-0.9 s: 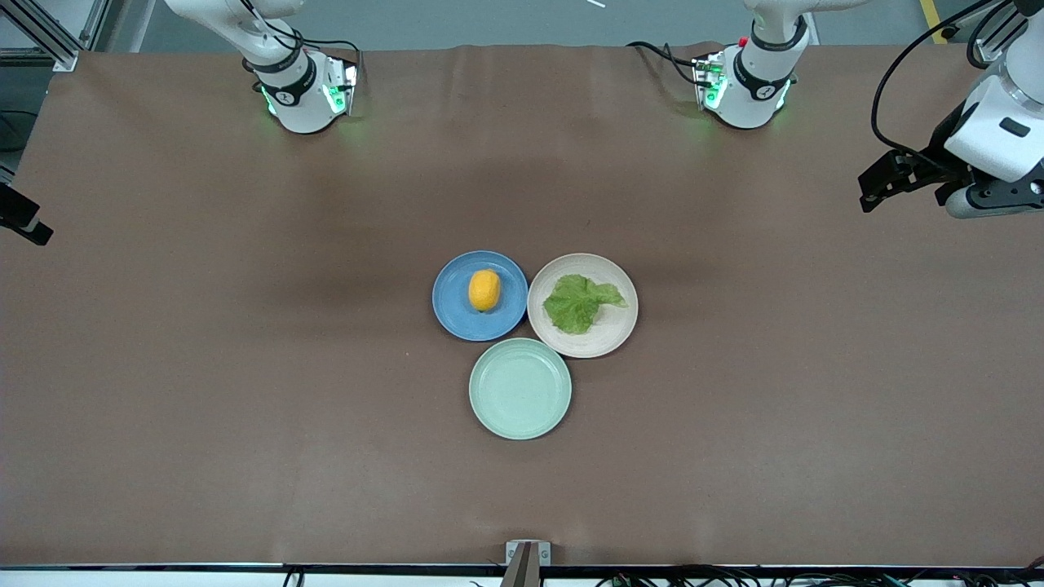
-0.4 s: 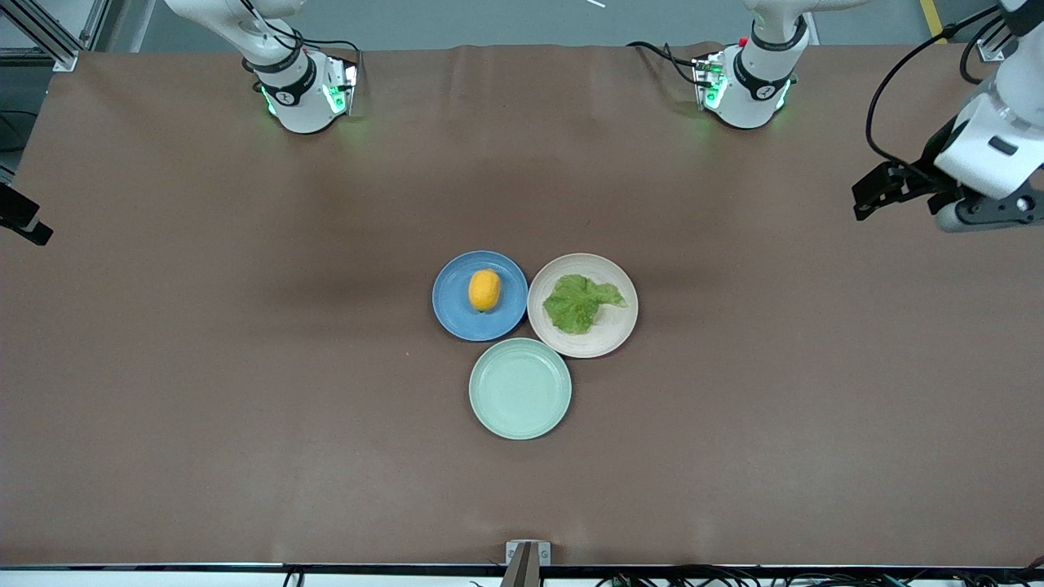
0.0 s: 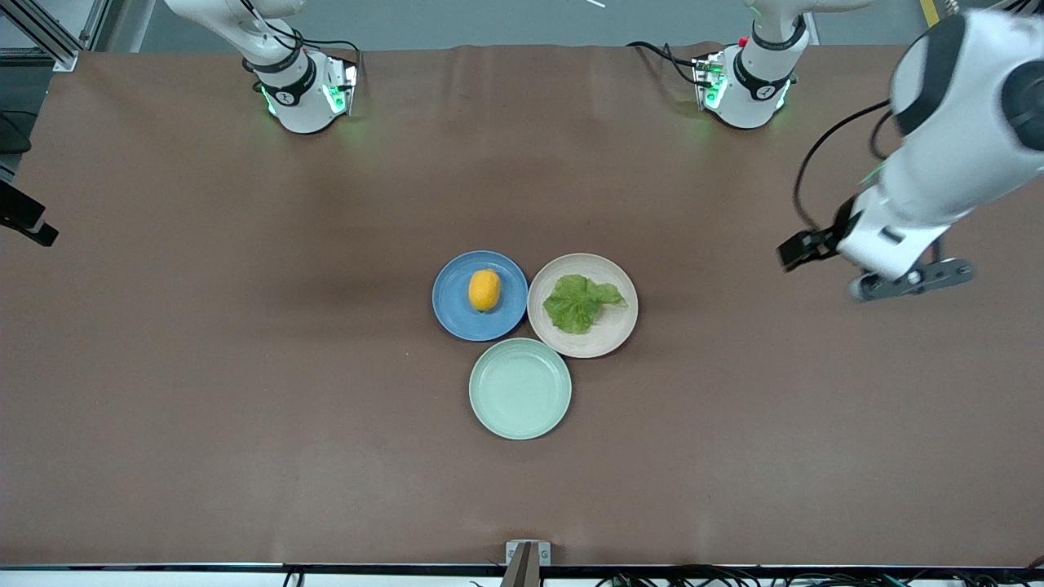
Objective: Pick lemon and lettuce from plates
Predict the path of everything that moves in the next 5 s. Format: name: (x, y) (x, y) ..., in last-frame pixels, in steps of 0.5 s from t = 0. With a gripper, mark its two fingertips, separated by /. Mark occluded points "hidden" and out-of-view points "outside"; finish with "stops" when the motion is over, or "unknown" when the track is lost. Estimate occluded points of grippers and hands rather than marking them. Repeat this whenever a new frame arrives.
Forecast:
yellow lemon: (485, 290) (485, 290) (485, 290) (485, 290) (485, 290) (485, 290) (485, 290) (409, 283) (258, 317) (222, 335) (235, 336)
green lettuce leaf: (581, 303) (581, 303) (581, 303) (581, 303) (581, 303) (598, 328) (712, 338) (745, 345) (752, 352) stops
robot's left gripper: (793, 263)/(852, 253) (677, 319)/(717, 290) (593, 319)/(618, 292) (575, 314)/(596, 290) (583, 309)/(593, 297) (602, 322)/(603, 320) (722, 333)/(724, 331) (759, 342)/(761, 339) (773, 366)/(788, 341) (819, 356)/(861, 323) (849, 310)/(908, 285)
robot's right gripper: outside/(51, 240) (78, 254)/(147, 253) (349, 267)/(406, 266) (434, 286)/(481, 291) (451, 282)/(494, 289) (467, 283)/(507, 289) (475, 283)/(501, 287) (401, 265)/(432, 269) (205, 306)/(237, 303) (217, 328)/(244, 324) (224, 329)/(251, 326)

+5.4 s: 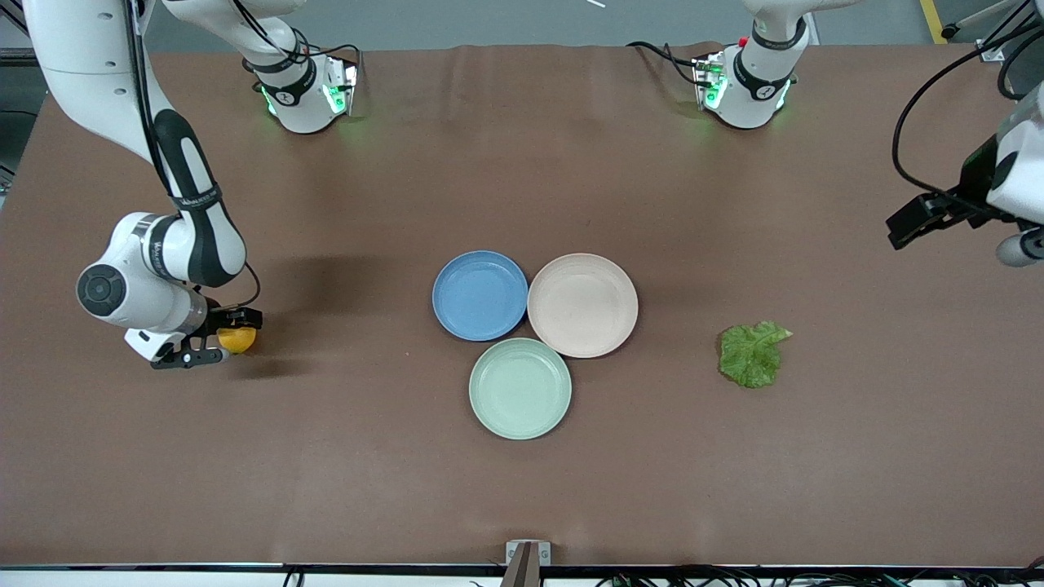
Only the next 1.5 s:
robot's left gripper: (894, 245)/(964, 226) (910, 213)/(976, 200) (881, 200)/(948, 192) (875, 199)/(943, 194)
robot's right gripper: (215, 329)/(255, 325) (172, 295)/(218, 290) (92, 257)/(150, 255) (27, 252)/(95, 250)

